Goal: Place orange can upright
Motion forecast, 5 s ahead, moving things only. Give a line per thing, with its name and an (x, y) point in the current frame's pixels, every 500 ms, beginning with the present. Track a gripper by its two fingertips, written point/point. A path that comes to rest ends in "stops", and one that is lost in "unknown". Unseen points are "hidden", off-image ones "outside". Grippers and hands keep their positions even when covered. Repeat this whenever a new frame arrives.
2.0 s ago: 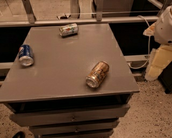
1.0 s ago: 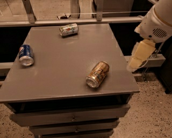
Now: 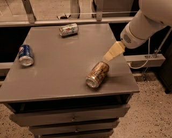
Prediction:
orange can: (98, 74) (98, 74) (98, 74) (98, 74) (98, 74) (98, 74) (98, 74) (97, 74) (94, 74) (98, 68) (103, 60)
gripper: (104, 60)/(124, 35) (101, 59)/(125, 37) (92, 60)/(128, 43) (86, 56)/(126, 47) (83, 56)/(124, 53) (82, 58)/(123, 62) (80, 58)/(119, 71) (82, 61)/(113, 75) (88, 66)/(104, 75) (92, 60)/(108, 68) (96, 51)/(113, 60)

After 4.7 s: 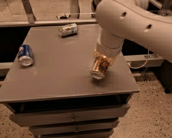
orange can: (101, 65) (105, 57) (106, 44) (107, 34) (109, 37) (116, 42) (113, 45) (100, 42) (95, 43) (93, 43) (94, 45)
gripper: (94, 56)/(111, 65) (97, 48)/(114, 57) (101, 33)/(112, 43) (103, 21)/(111, 32) (105, 24)/(112, 33) (113, 31)/(120, 36) (108, 37)/(118, 38) (93, 37)/(105, 34) (88, 39)/(100, 33) (85, 40)/(98, 34) (87, 42)/(99, 36)

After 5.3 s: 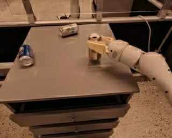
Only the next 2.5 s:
orange can: (95, 47) (96, 48) (98, 49) (100, 50) stops
gripper: (88, 43)/(100, 37) (89, 44)/(101, 38) (90, 44)/(102, 38) (88, 50)/(112, 37) (102, 50)/(126, 37) (115, 48)/(137, 37)

